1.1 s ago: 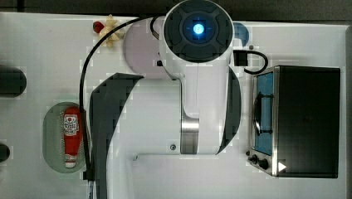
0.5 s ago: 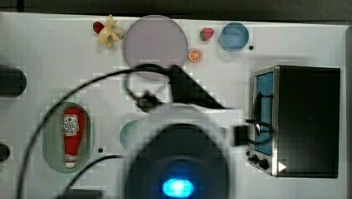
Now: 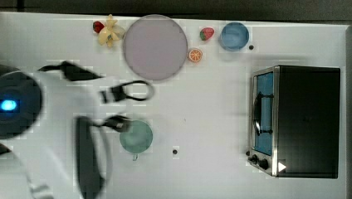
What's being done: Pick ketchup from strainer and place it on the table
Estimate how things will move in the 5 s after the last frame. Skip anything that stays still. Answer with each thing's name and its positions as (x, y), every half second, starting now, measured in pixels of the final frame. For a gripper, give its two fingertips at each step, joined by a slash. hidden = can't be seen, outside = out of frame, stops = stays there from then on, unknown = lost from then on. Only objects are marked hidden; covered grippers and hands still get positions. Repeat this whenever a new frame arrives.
red ketchup bottle: hidden (73, 135) (73, 135) (74, 135) (75, 135) (71, 136) (61, 138) (53, 138) (86, 122) (140, 101) hidden
gripper: (118, 121)/(86, 106) (63, 134)/(30, 129) (53, 139)/(23, 140) (77, 138)/(52, 137) (84, 131)/(62, 130) (77, 132)/(61, 131) (63, 140)/(46, 136) (55, 138)/(36, 135) (91, 113)/(70, 111) (165, 85)/(143, 81) (215, 99)/(197, 92)

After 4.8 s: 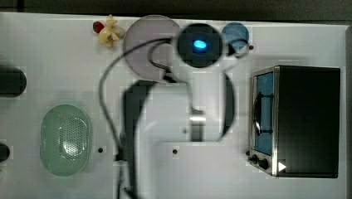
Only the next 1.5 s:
red ketchup bottle: hidden (200, 119) (187, 119) (185, 120)
gripper: (202, 91)/(183, 86) (214, 100)/(197, 94) (196, 109)/(181, 104) (191, 122)/(174, 117)

